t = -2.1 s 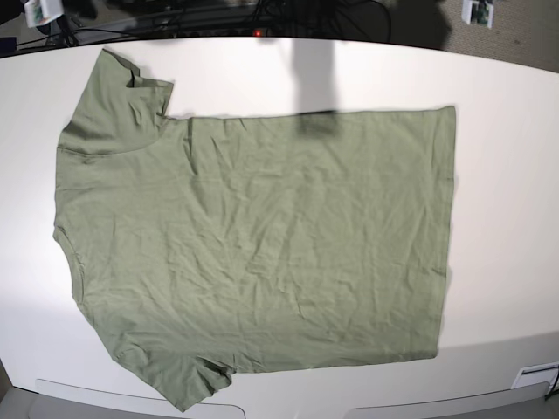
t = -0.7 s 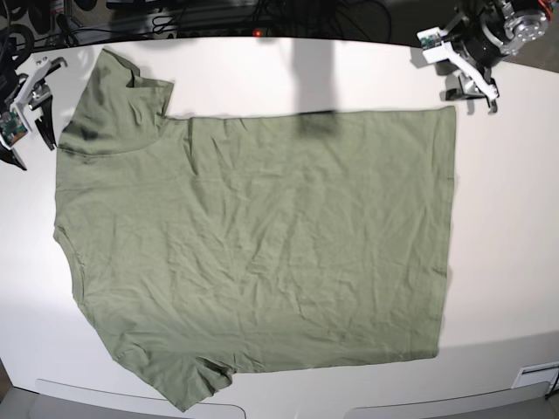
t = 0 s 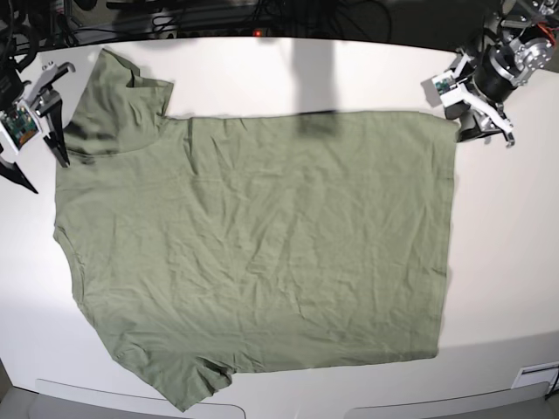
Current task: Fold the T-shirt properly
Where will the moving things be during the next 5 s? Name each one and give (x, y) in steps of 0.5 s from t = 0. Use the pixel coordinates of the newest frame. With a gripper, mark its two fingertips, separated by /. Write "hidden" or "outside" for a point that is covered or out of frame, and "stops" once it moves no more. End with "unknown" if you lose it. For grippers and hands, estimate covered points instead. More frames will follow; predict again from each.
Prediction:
robot's left gripper: (453, 113)/(446, 91) (440, 105)/(437, 85) (429, 111)/(425, 91) (425, 98)/(424, 97) stops
robot's right gripper: (71, 156)/(46, 181) (73, 157)/(48, 182) (73, 157)/(48, 182) (89, 136)/(66, 161) (132, 61)/(111, 93) (129, 44)/(110, 74) (126, 44)/(107, 74) (129, 53)/(110, 82) (120, 55)/(103, 86) (122, 59)/(103, 88) (142, 65)/(121, 95)

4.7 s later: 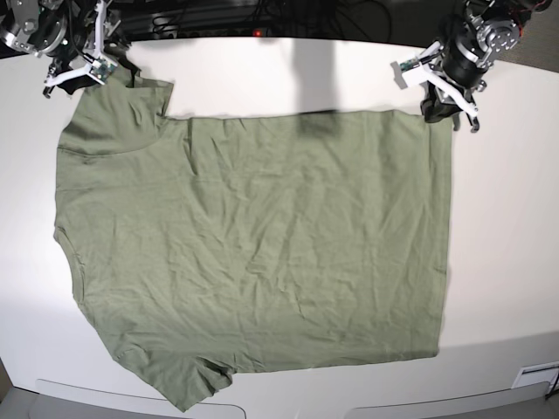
robot's left gripper: (421, 97)/(421, 96) (420, 97)/(420, 96) (420, 97)/(420, 96) (420, 97)/(420, 96) (420, 97)/(420, 96) (420, 97)/(420, 96) (420, 97)/(420, 96) (415, 97)/(415, 96) (417, 104)/(417, 103) (420, 125)/(419, 124) (425, 163)/(425, 161)
robot's right gripper: (125, 59)/(106, 88) (160, 83)/(136, 114) (172, 42)/(158, 74) (152, 45)/(135, 76) (116, 37)/(98, 66) (115, 44)/(102, 74) (116, 45)/(115, 48) (115, 56)/(115, 57) (110, 84)/(109, 84) (107, 126)/(106, 127) (101, 174)/(101, 174)

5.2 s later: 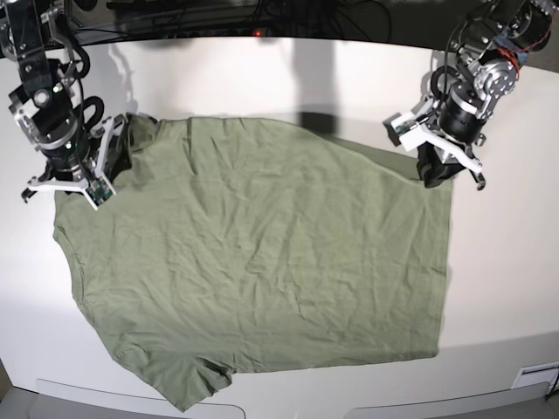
green T-shirt: (247, 247) (249, 255) (251, 263) (253, 271) stops
robot's left gripper: (420, 176)/(419, 175) (410, 200)/(409, 199) (418, 204)/(417, 203) (419, 210)/(418, 209) (431, 217)/(431, 216) (428, 213)/(428, 212) (424, 244)/(413, 231) (453, 247)/(441, 237) (451, 247)/(439, 237) (437, 263)/(420, 255) (399, 222)/(383, 213)
robot's right gripper: (101, 194)/(100, 194) (87, 220)/(87, 220) (99, 244)/(98, 245) (93, 257)/(93, 257) (100, 268)/(100, 268) (100, 265)/(99, 265) (100, 263)/(100, 263) (95, 269)/(94, 269) (109, 289)/(89, 295) (104, 281)/(86, 283) (108, 211)/(90, 214)

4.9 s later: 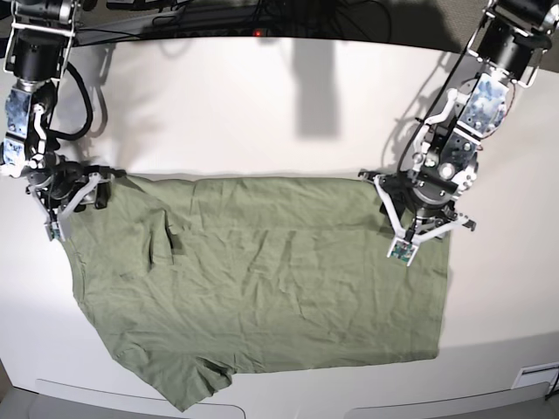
green T-shirt: (253, 275) (253, 272) (256, 254) (277, 216) (285, 193) (286, 183) (286, 181) (290, 177) (293, 175) (298, 174) (298, 174)
robot's left gripper: (403, 231)/(386, 221) (401, 213)/(385, 205) (412, 181)/(397, 172) (438, 118)/(423, 110) (438, 83)/(423, 76) (438, 73)/(423, 65) (441, 74)/(426, 66) (444, 74)/(430, 65) (459, 92)/(444, 84) (472, 100)/(457, 93) (464, 152)/(446, 145)
robot's right gripper: (107, 215)/(90, 219) (112, 197)/(94, 202) (119, 153)/(101, 160) (129, 117)/(110, 127) (126, 94)/(106, 102) (118, 79)/(98, 87) (115, 83)/(95, 92) (116, 90)/(95, 98) (114, 119)/(93, 127) (119, 125)/(98, 132) (121, 154)/(99, 160)

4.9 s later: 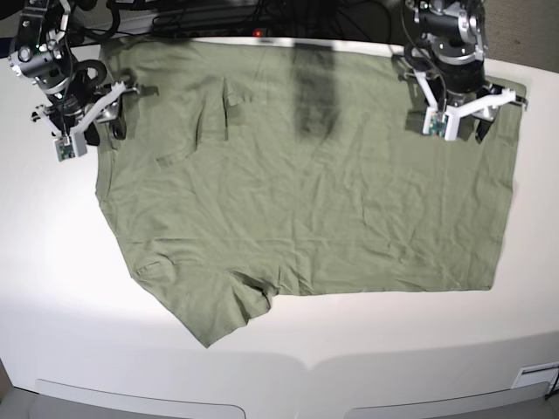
green T-shirt: (298, 174) (298, 174) (298, 174) (298, 174) (298, 174) (298, 174) (298, 174) (298, 174) (296, 175) (289, 173) (284, 170)
robot's left gripper: (469, 138)/(451, 131) (485, 268)/(468, 262) (488, 297)/(474, 298) (479, 258)/(466, 259) (499, 274)/(486, 274) (507, 259)/(491, 254) (488, 154)/(470, 146) (467, 128)/(450, 122) (462, 125)/(445, 120) (448, 114)/(431, 110) (447, 110)/(429, 105)
robot's right gripper: (121, 140)/(99, 147) (117, 190)/(90, 197) (125, 211)/(98, 217) (127, 208)/(100, 215) (141, 211)/(116, 221) (149, 169)/(124, 180) (153, 116)/(127, 130) (151, 103)/(127, 115) (142, 105)/(119, 114) (128, 90)/(104, 101) (112, 84)/(89, 96)

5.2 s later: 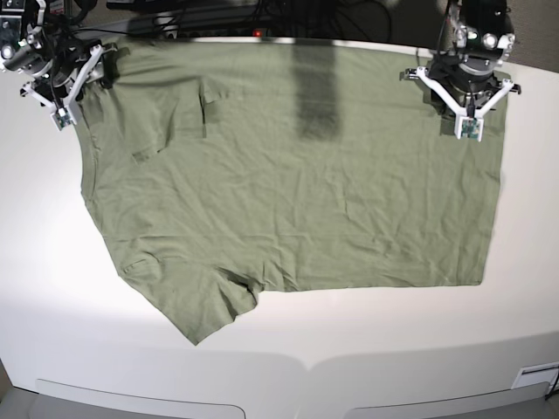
robot's left gripper: (447, 110)/(429, 106) (445, 113)/(427, 108) (465, 187)/(445, 182) (479, 286)/(464, 284) (482, 267)/(468, 267) (460, 252)/(448, 253) (454, 260)/(453, 260) (454, 271)/(453, 272) (454, 280)/(453, 281) stops
robot's right gripper: (106, 85)/(83, 97) (102, 89)/(78, 100) (113, 127)/(88, 141) (123, 139)/(98, 153) (123, 135)/(98, 149) (122, 134)/(97, 147) (123, 135)/(98, 149) (105, 235)/(78, 243) (101, 277)/(73, 278) (116, 263)/(92, 259) (126, 257)/(100, 255)

